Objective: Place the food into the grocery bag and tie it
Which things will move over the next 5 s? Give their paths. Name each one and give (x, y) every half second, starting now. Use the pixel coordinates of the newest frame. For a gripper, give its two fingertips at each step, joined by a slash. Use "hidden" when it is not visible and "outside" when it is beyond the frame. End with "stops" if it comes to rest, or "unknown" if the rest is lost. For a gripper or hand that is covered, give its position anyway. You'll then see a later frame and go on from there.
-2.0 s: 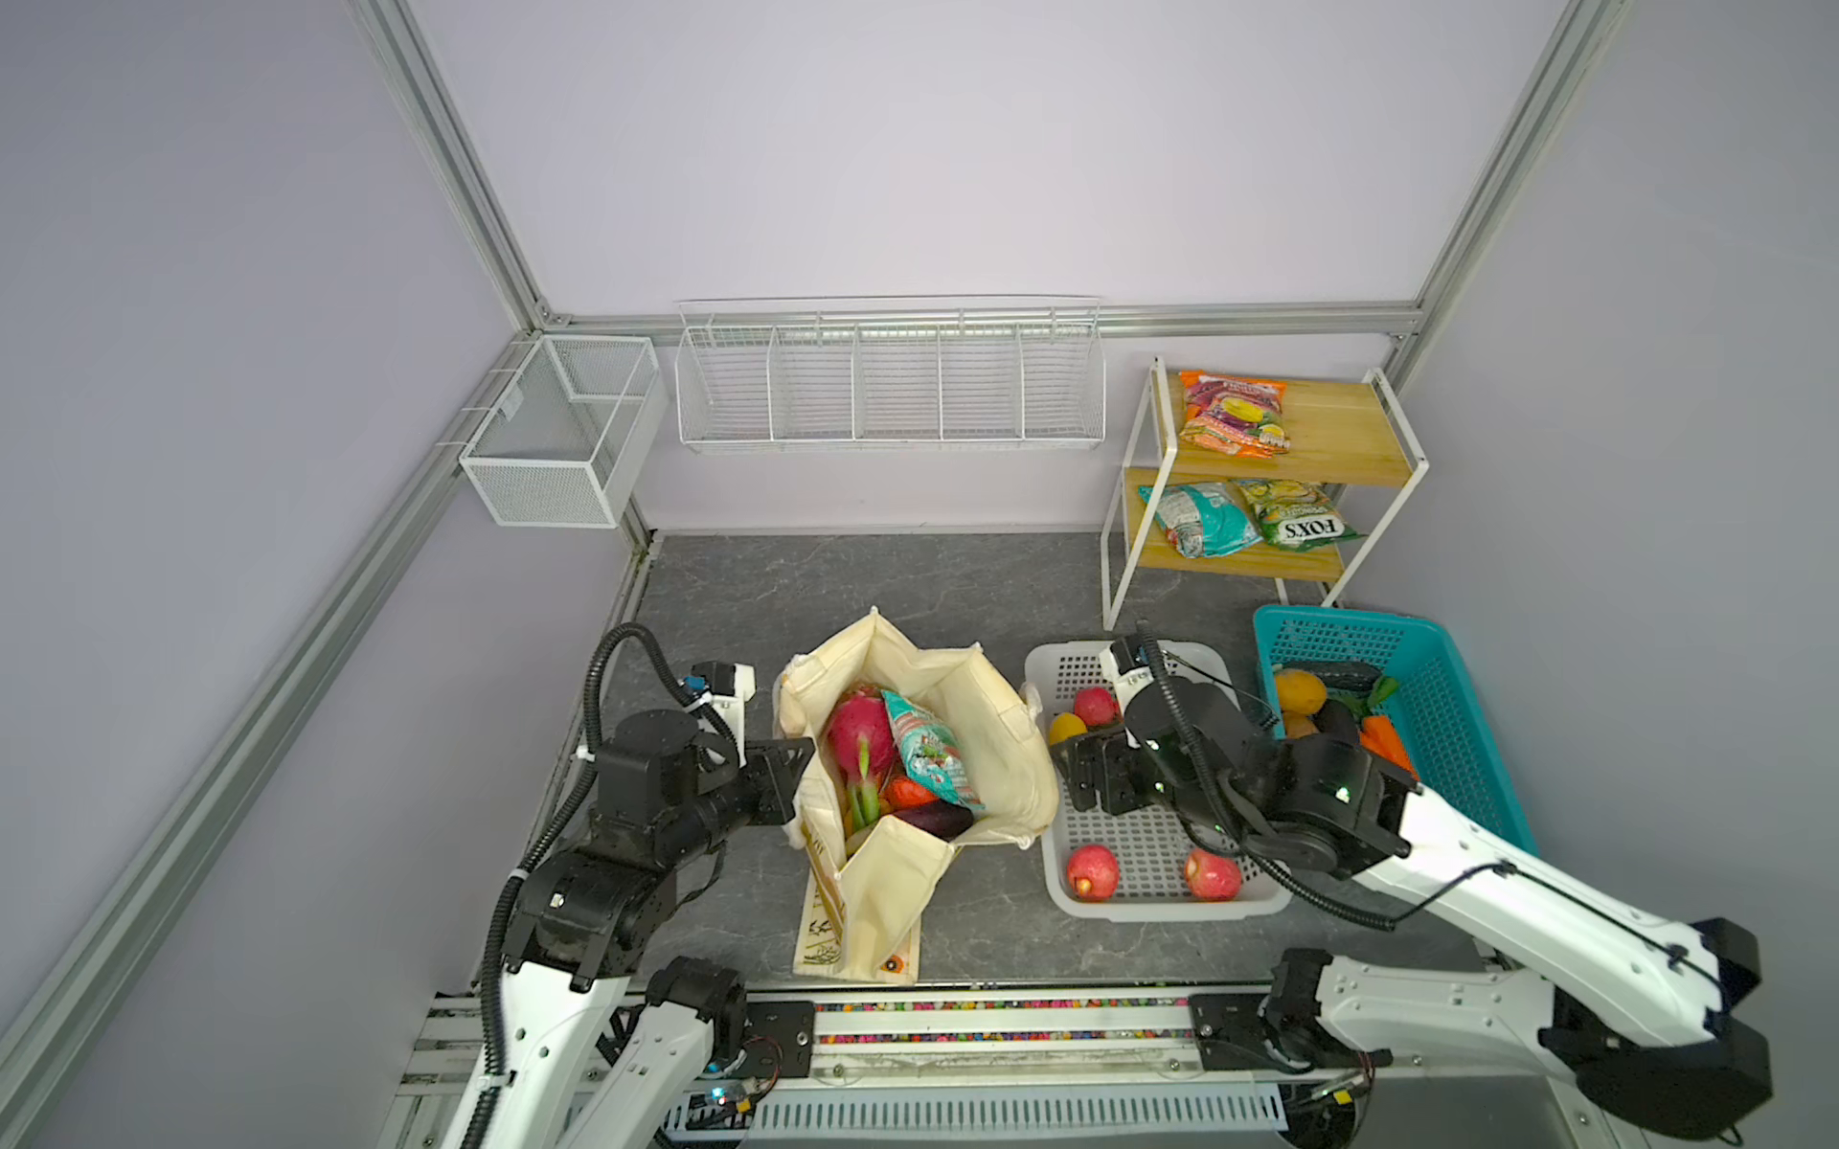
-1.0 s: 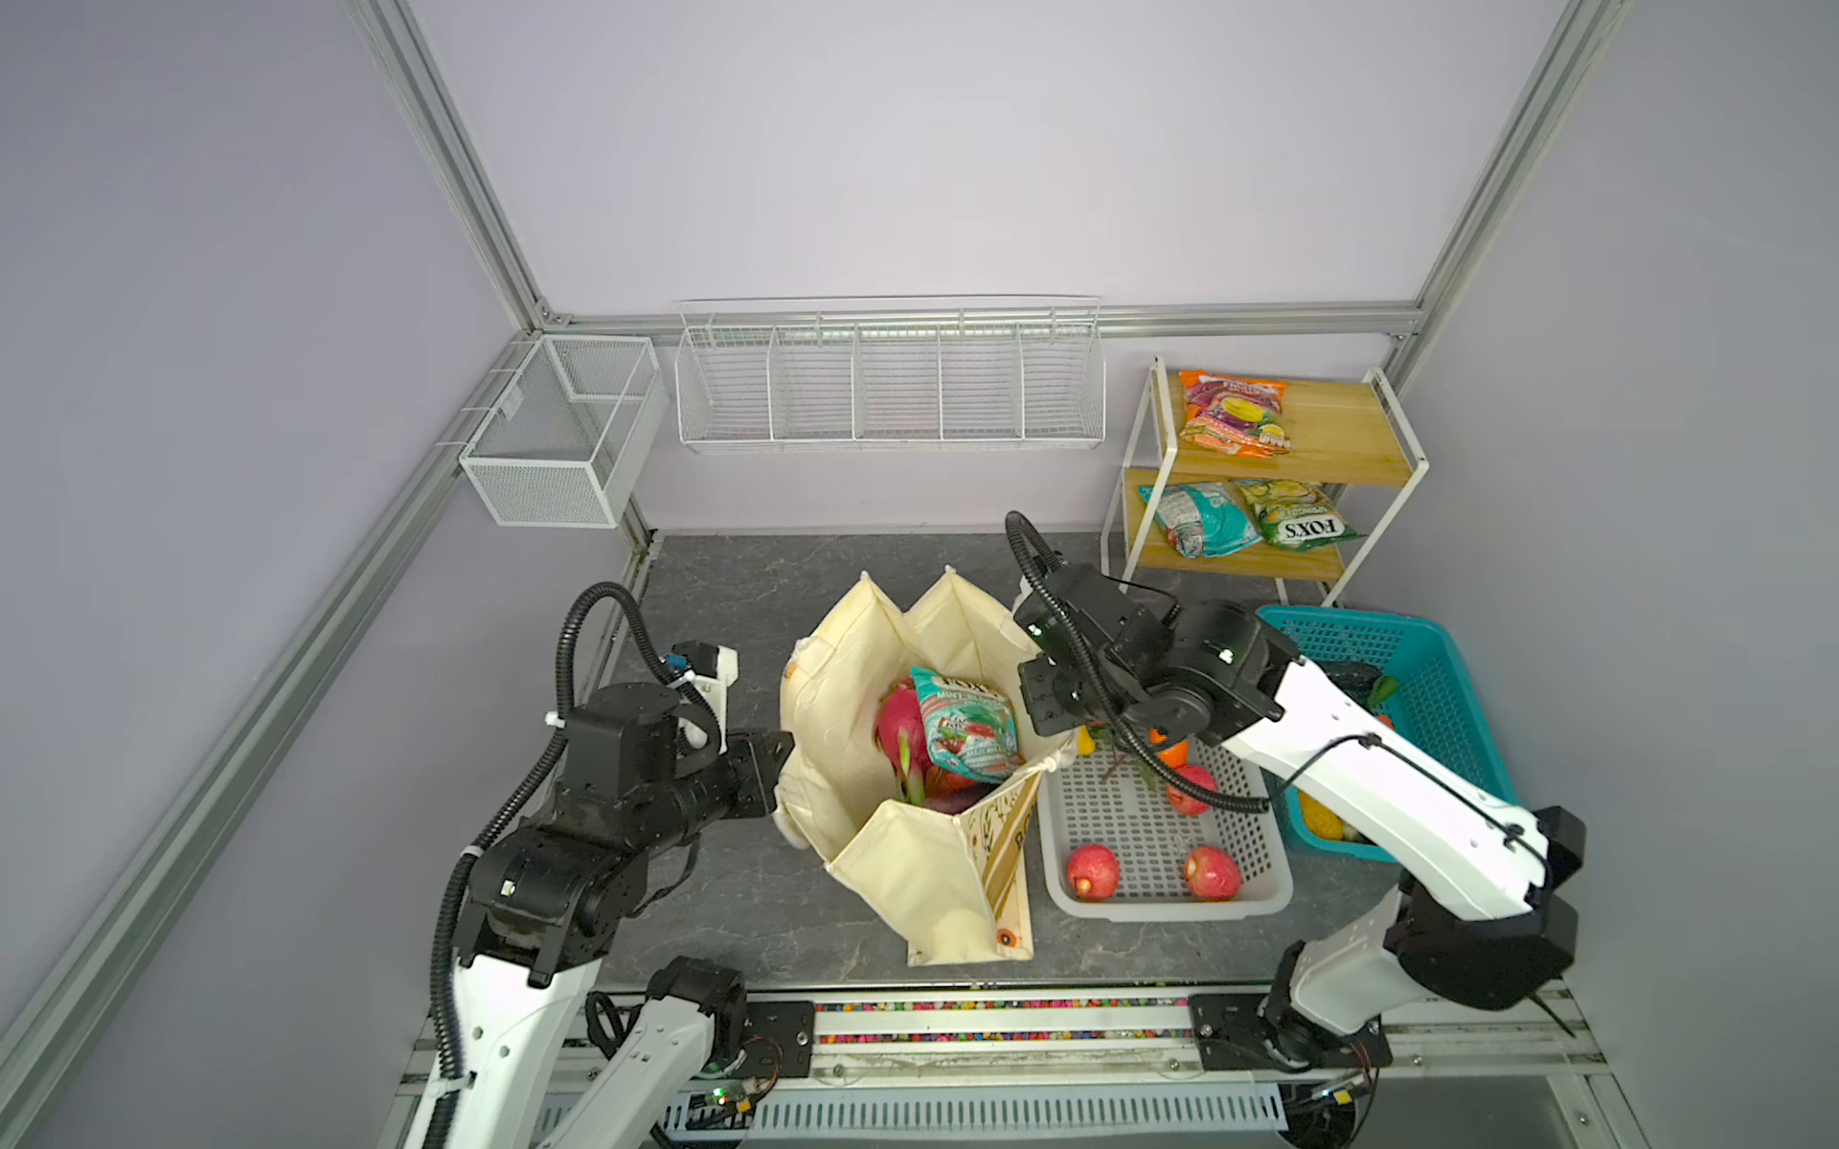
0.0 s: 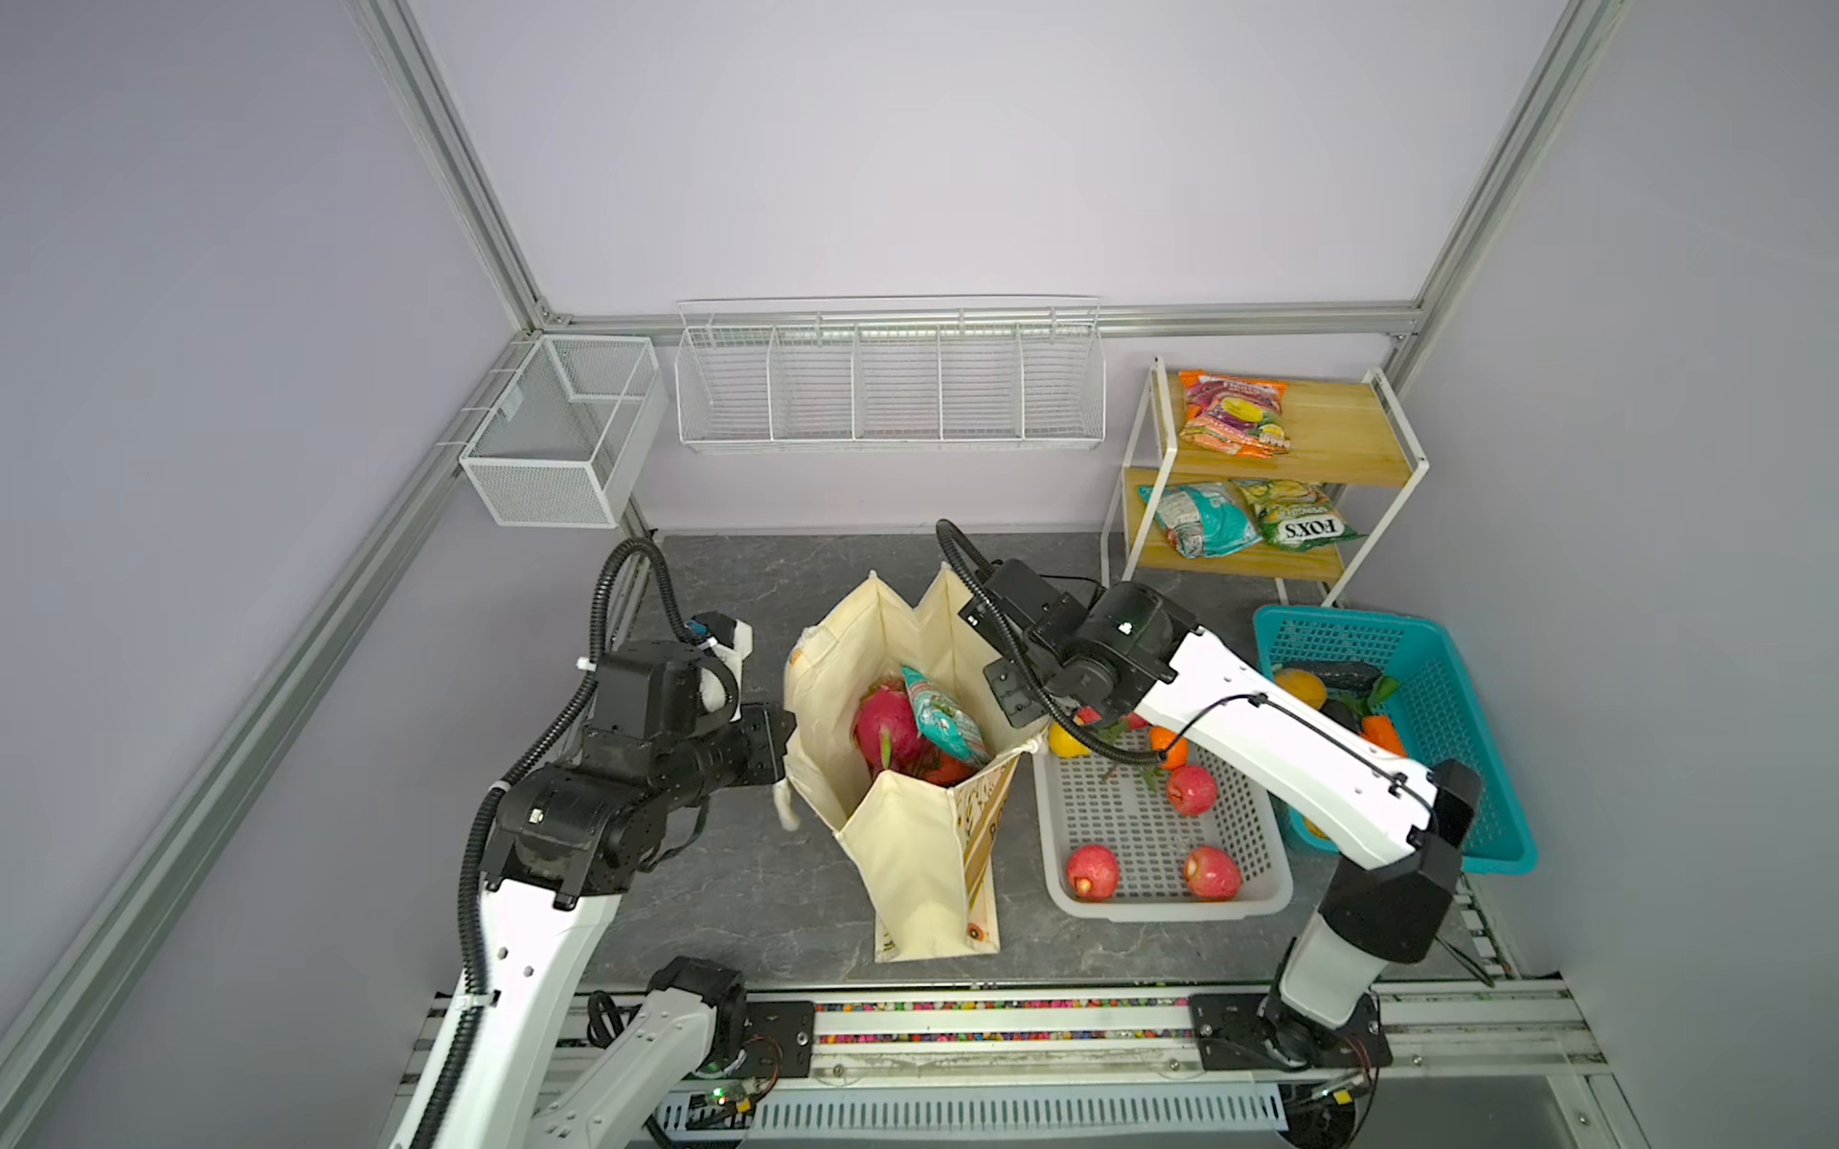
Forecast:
robot's left gripper: (789, 721)/(792, 721) (796, 728)/(799, 728) (776, 733)/(810, 728) (699, 769)/(760, 745) (728, 831)/(771, 801) (766, 812)/(794, 786) (779, 806)/(796, 791) (774, 795)/(777, 792) (714, 770)/(718, 767) (698, 762)/(701, 760) (682, 764)/(685, 761)
robot's right gripper: (1025, 674)/(1028, 672) (1037, 685)/(1048, 681) (1030, 681)/(1034, 680) (1035, 684)/(1038, 683) (1034, 685)/(1037, 684) (1032, 686)/(1035, 685) (1032, 686)/(1035, 685) (1032, 686)/(1035, 685) (1024, 688)/(1044, 682) (1069, 644)/(1119, 634) (1092, 709)/(1135, 714)

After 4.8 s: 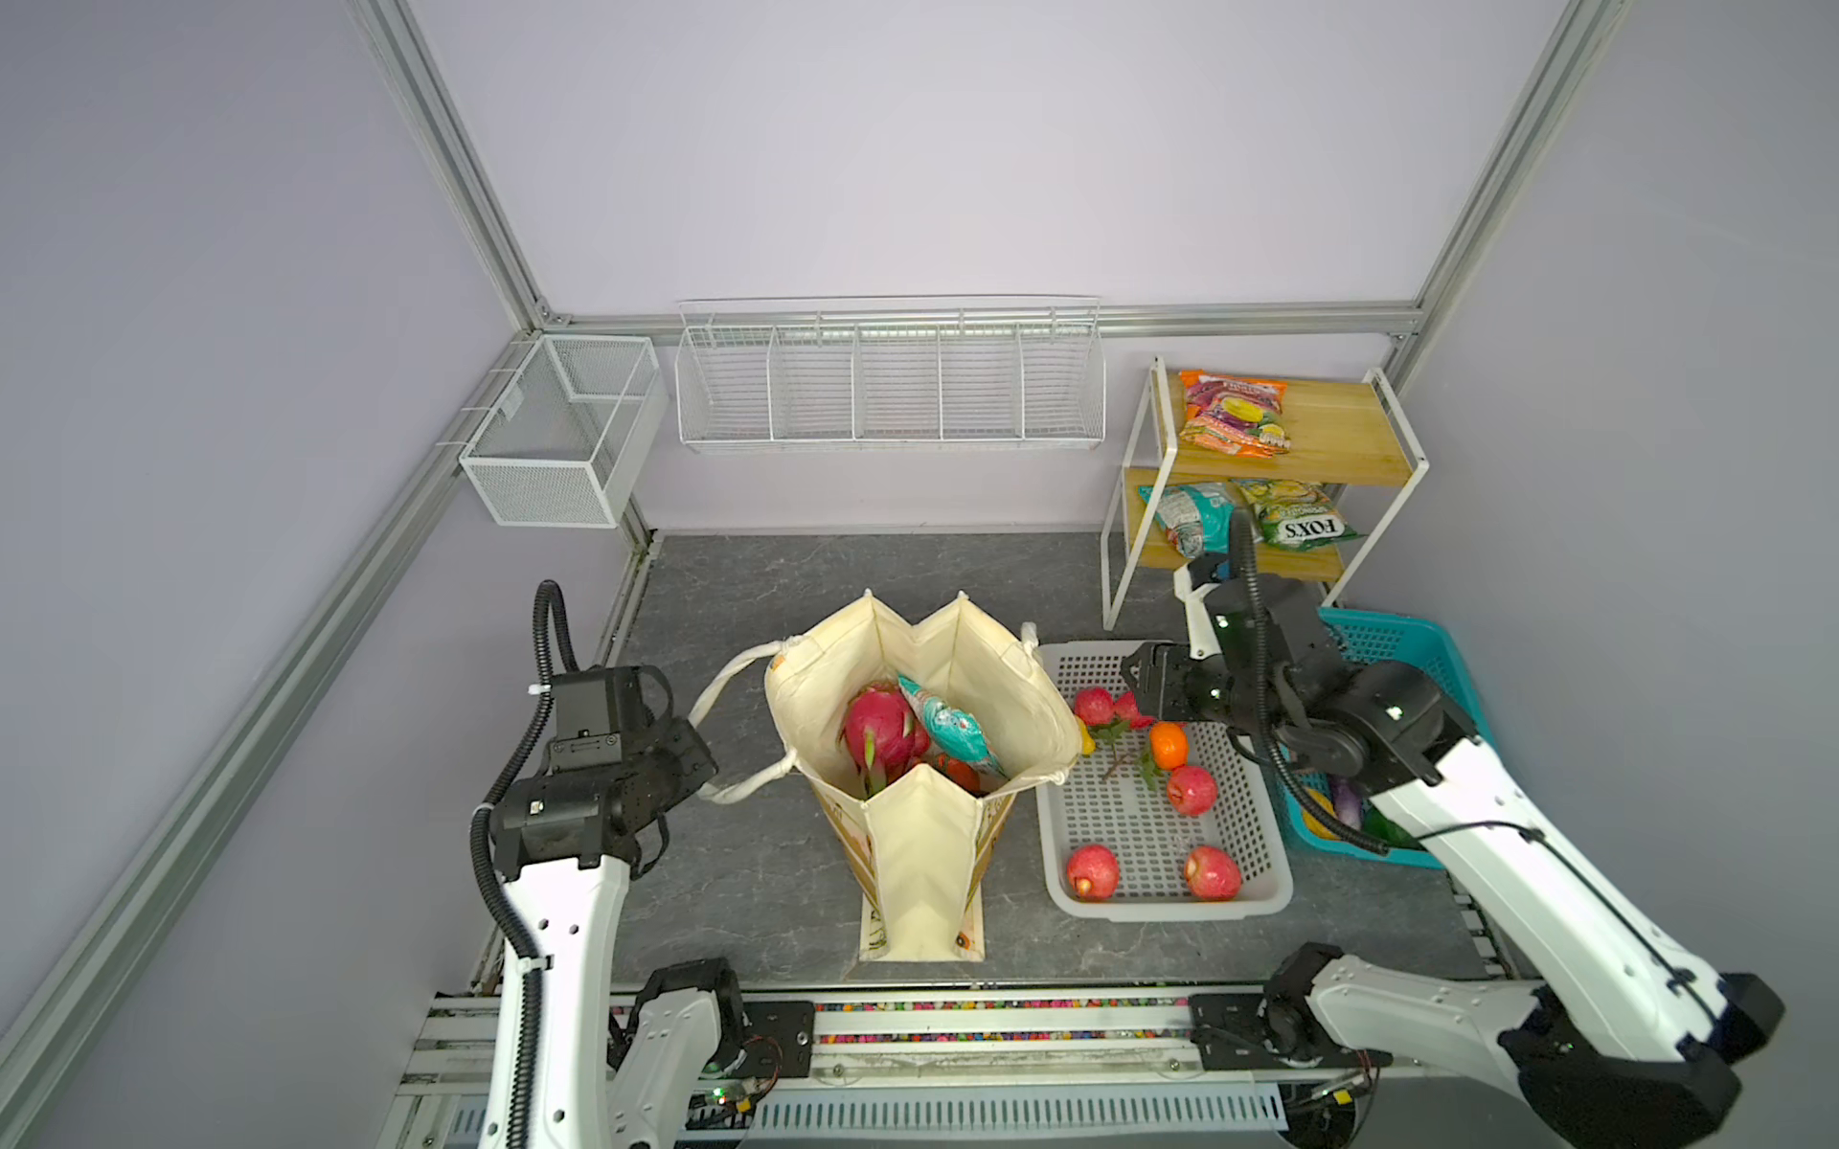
robot's left gripper: (684, 763)/(687, 760) (685, 763)/(688, 761) (687, 761)/(691, 759) (690, 760)/(693, 757) (693, 758)/(697, 756) (692, 755)/(696, 753) (693, 753)/(696, 751) (692, 752)/(695, 750) (692, 753)/(696, 751) (688, 746)/(692, 743) (680, 714)/(684, 712)
robot's right gripper: (1122, 668)/(1170, 669) (1055, 712)/(1093, 723) (1033, 722)/(1069, 736) (1019, 717)/(1050, 728) (1051, 716)/(1063, 719) (1079, 712)/(1092, 714) (1067, 712)/(1082, 713) (1050, 697)/(1076, 700) (1049, 688)/(1069, 690) (1073, 689)/(1080, 690) (1121, 674)/(1127, 674)

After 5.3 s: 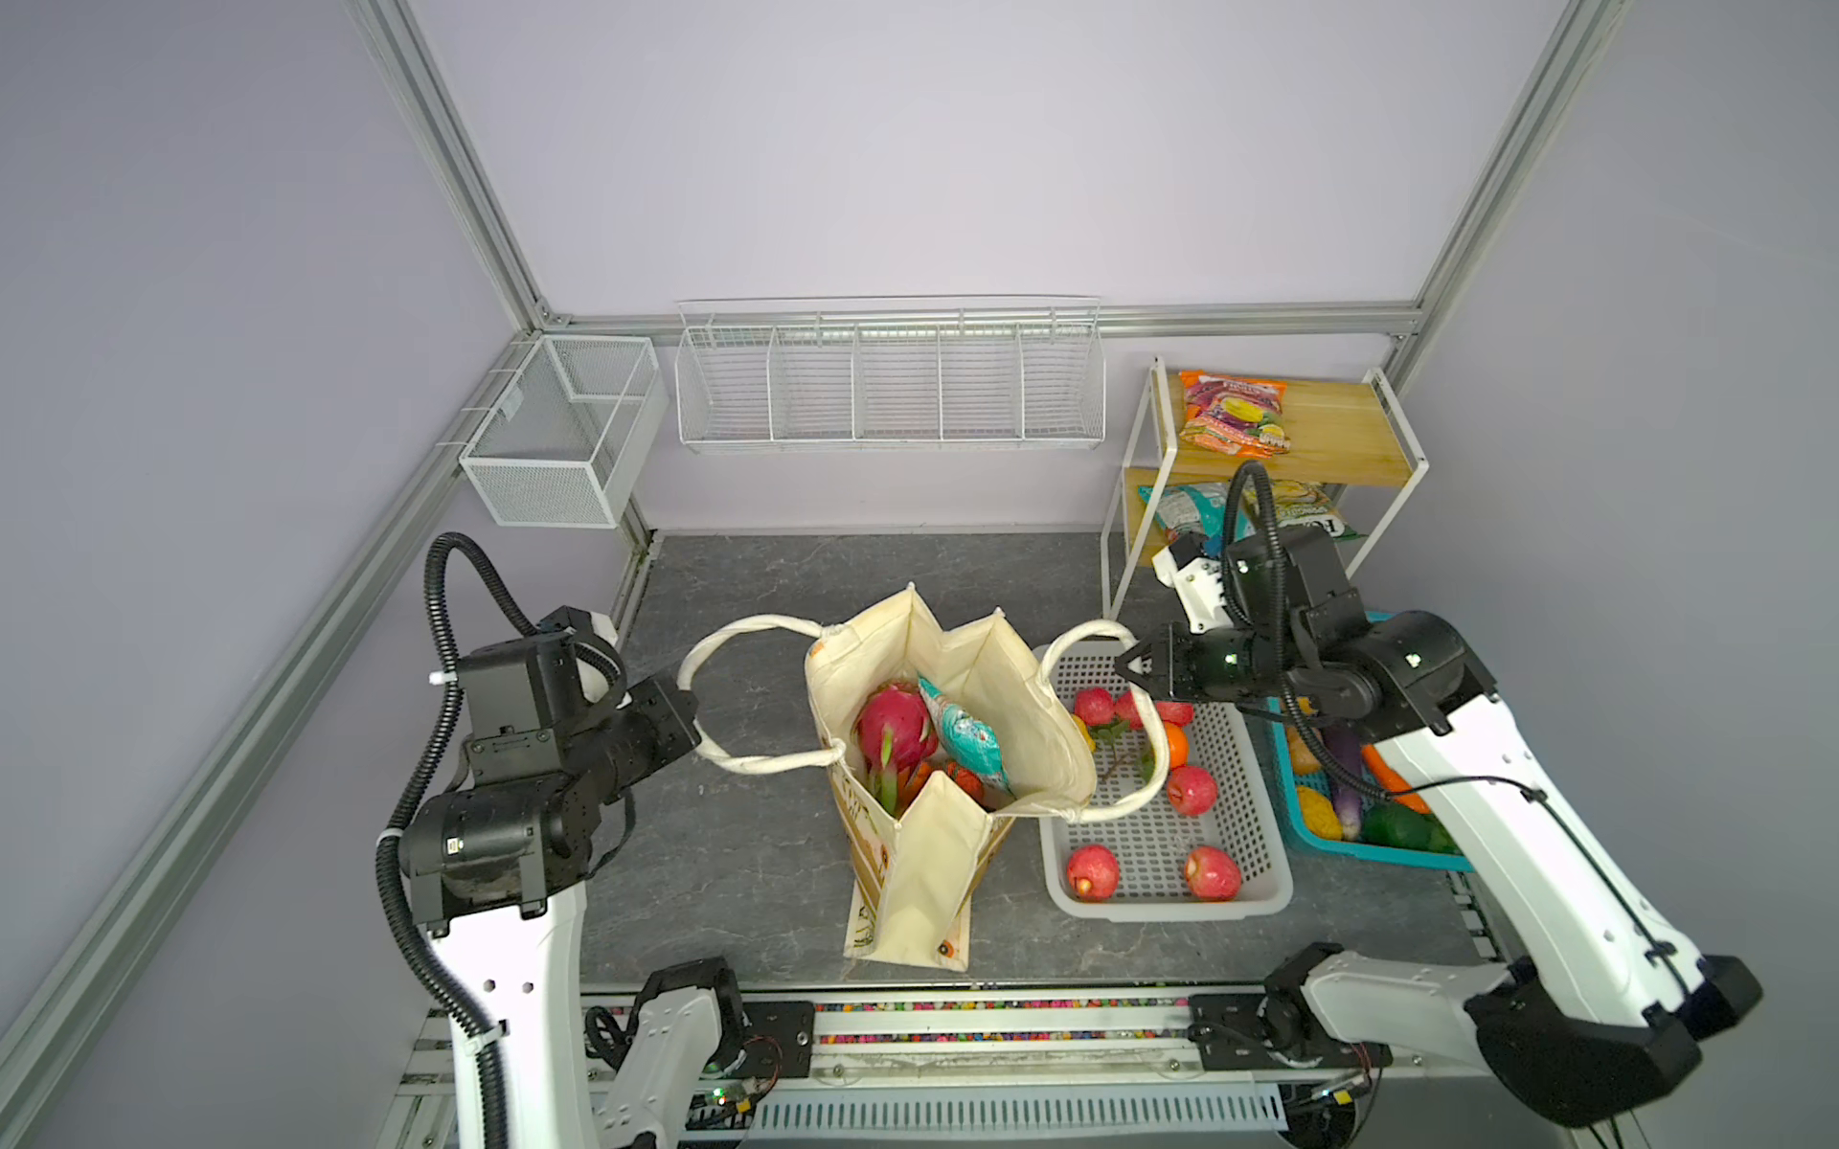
cream floral tote bag: (928, 758) (926, 755) (919, 759) (914, 771) (909, 787) (886, 781) (864, 772) stops
robot's left gripper: (688, 703)/(692, 701) (725, 666)/(728, 664) (763, 639)/(765, 637) (862, 612)/(865, 611) (921, 601)/(924, 601) (914, 626)/(917, 626) (890, 648)/(907, 644) (845, 645)/(865, 640) (868, 636)/(883, 631) (884, 639)/(907, 632) (891, 631)/(915, 623)
robot's right gripper: (1117, 667)/(1122, 667) (1077, 647)/(1081, 648) (998, 626)/(1002, 627) (931, 607)/(934, 607) (870, 617)/(872, 618) (856, 603)/(858, 604) (853, 587)/(854, 588) stops

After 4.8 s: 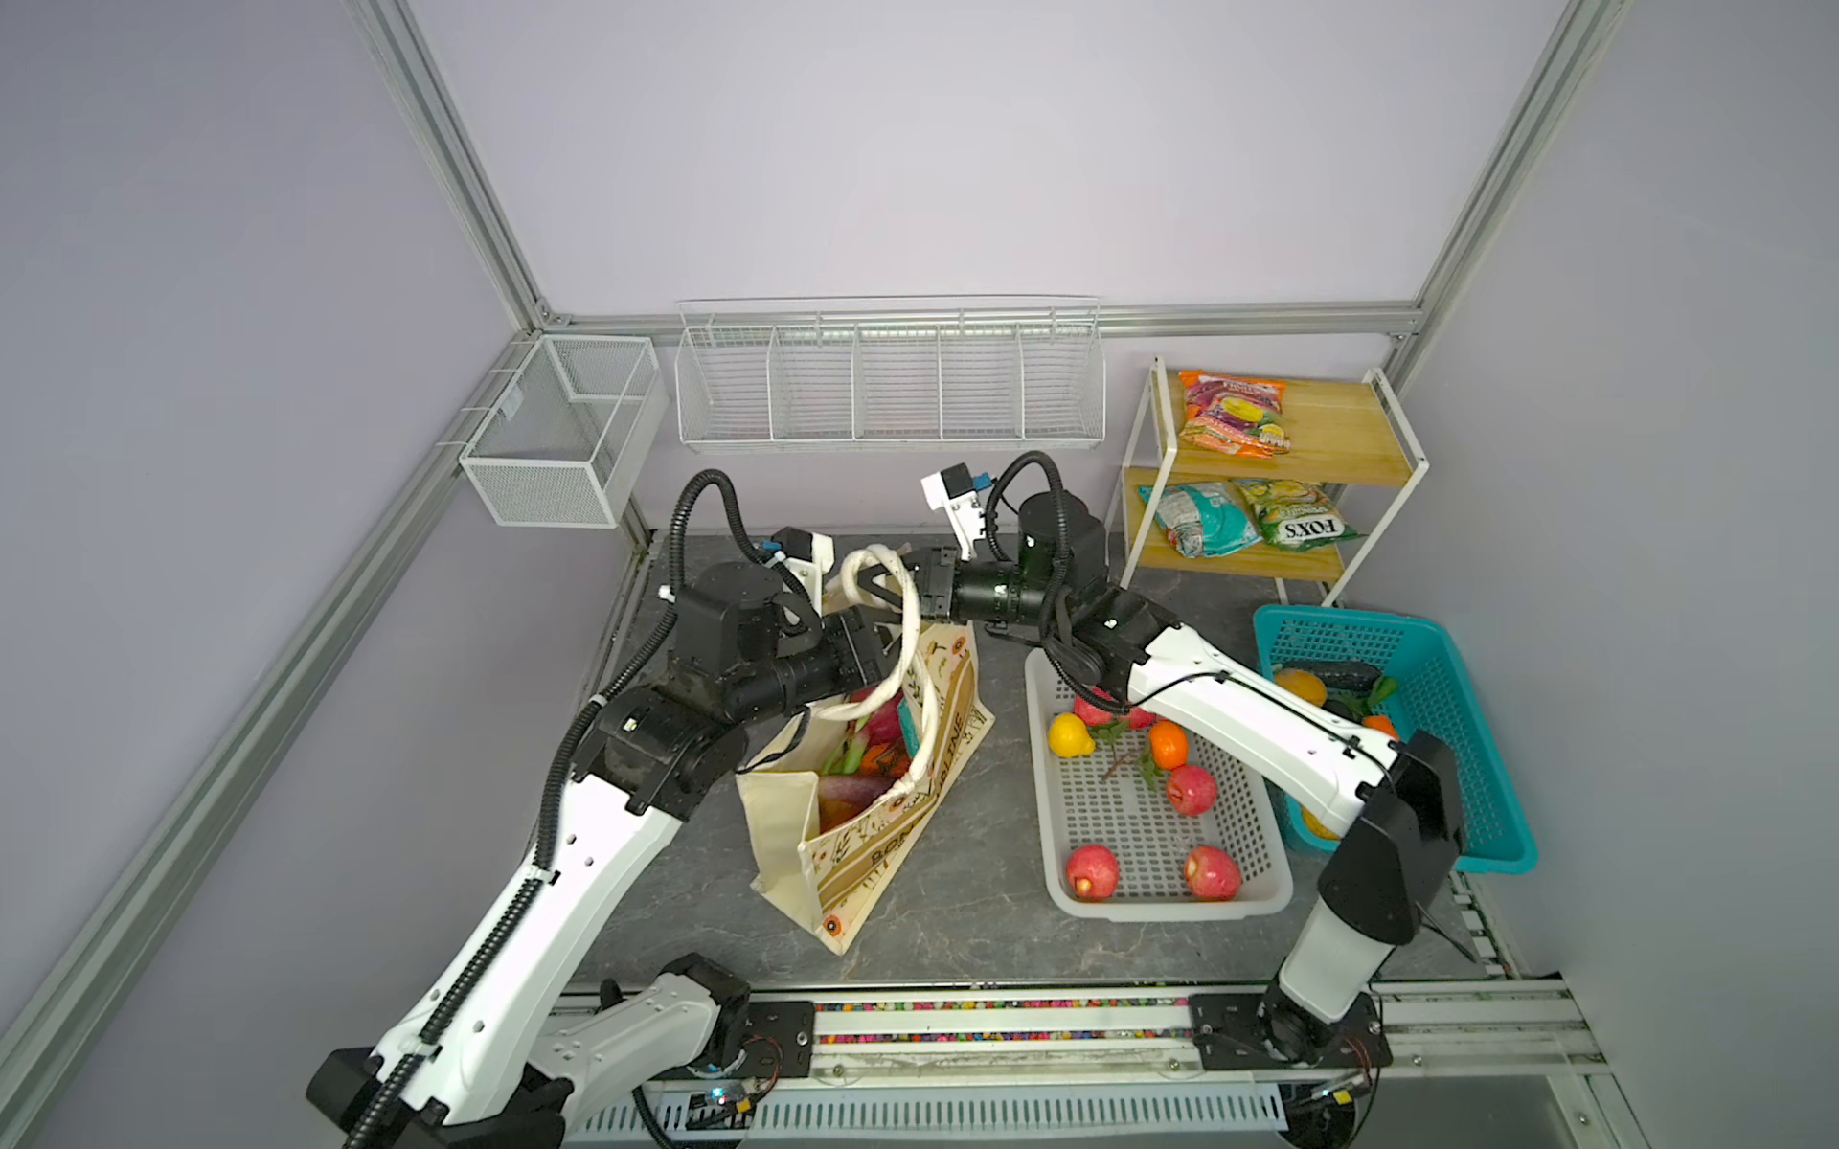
robot's left gripper: (889, 632)/(913, 625) (886, 631)/(912, 623) (903, 623)/(909, 621) (878, 621)/(881, 620) (862, 627)/(866, 626) (869, 616)/(873, 615) (888, 610)/(892, 609) (892, 613)/(895, 612) (883, 622)/(886, 621) (877, 630)/(881, 629) (867, 629)/(871, 628)
robot's right gripper: (856, 579)/(859, 581) (856, 581)/(858, 582) (856, 578)/(861, 580) (882, 560)/(893, 561) (930, 624)/(939, 622) (905, 685)/(912, 677) (876, 704)/(882, 683) (868, 705)/(872, 660) (866, 703)/(869, 645) (853, 681)/(857, 630) (848, 669)/(849, 655)

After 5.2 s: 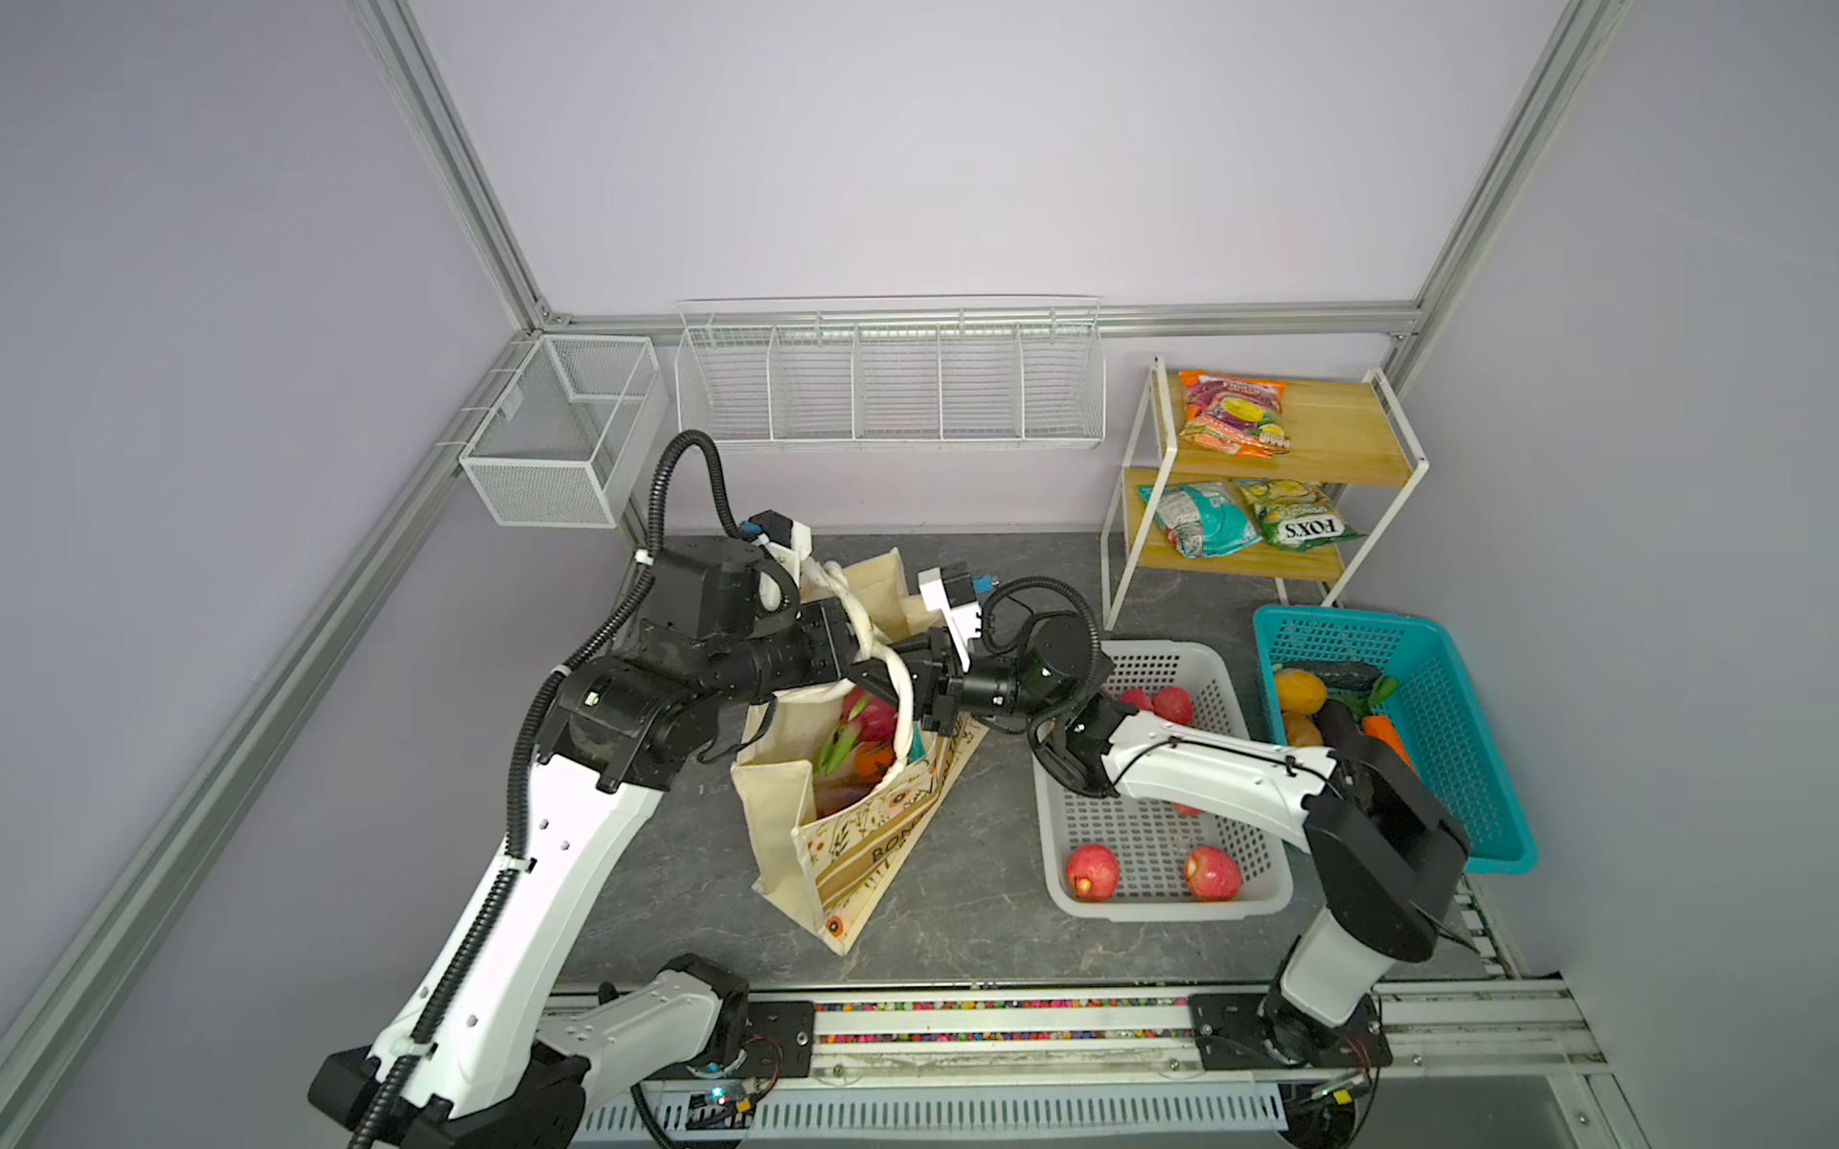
cream floral tote bag: (859, 744) (862, 747) (868, 747) (874, 764) (885, 767) (885, 778) (894, 781) (876, 770) stops
robot's left gripper: (863, 629)/(867, 628) (851, 635)/(855, 634) (819, 666)/(822, 665) (798, 680)/(802, 679) (785, 701)/(789, 700) (759, 707)/(763, 705) (751, 714)/(755, 713) (736, 714)/(739, 712) stops
robot's right gripper: (847, 670)/(848, 664) (875, 690)/(876, 686) (906, 694)/(907, 691) (947, 672)/(949, 669) (971, 666)/(973, 663) (998, 666)/(1000, 664) (1028, 676)/(1030, 674) (1002, 676)/(1010, 665) (975, 703)/(998, 656) (962, 697)/(980, 628) (923, 712)/(925, 650)

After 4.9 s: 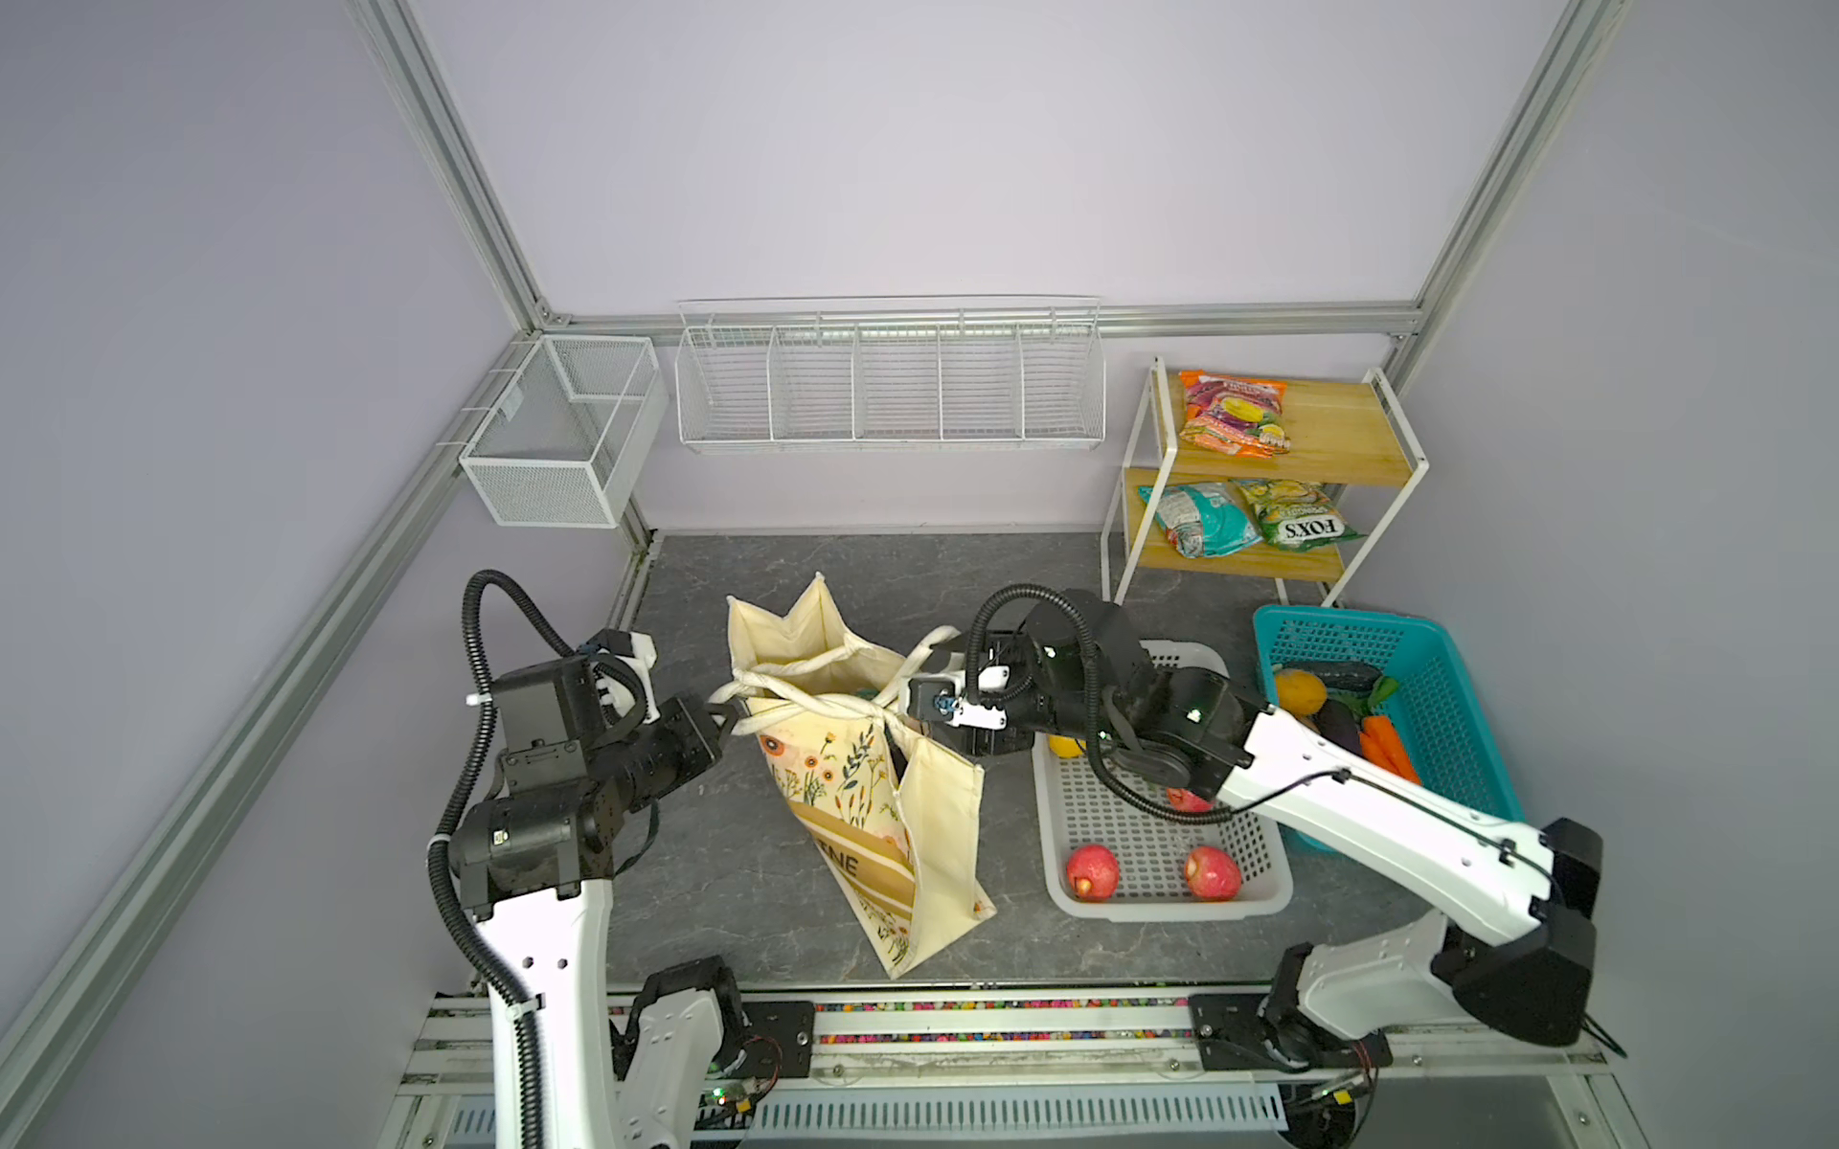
cream floral tote bag: (865, 767) (867, 771) (866, 771) (863, 770) (856, 770) (887, 776) (906, 778) stops
robot's left gripper: (729, 716)/(732, 714) (730, 718)/(733, 716) (731, 720)/(734, 718) (727, 721)/(730, 719) (723, 698)/(727, 696) (717, 713)/(720, 710) (732, 728)/(734, 725) (754, 719)/(755, 716) (764, 696)/(772, 690) (766, 671)/(787, 657) (780, 682)/(803, 671)
robot's right gripper: (928, 714)/(932, 650) (912, 688)/(910, 632) (903, 681)/(895, 632) (899, 668)/(898, 663) (945, 649)/(947, 644) (1001, 647)/(1004, 643) (1031, 659)/(1034, 656) (1043, 668)/(1046, 664) (1036, 670)/(1039, 666) stops

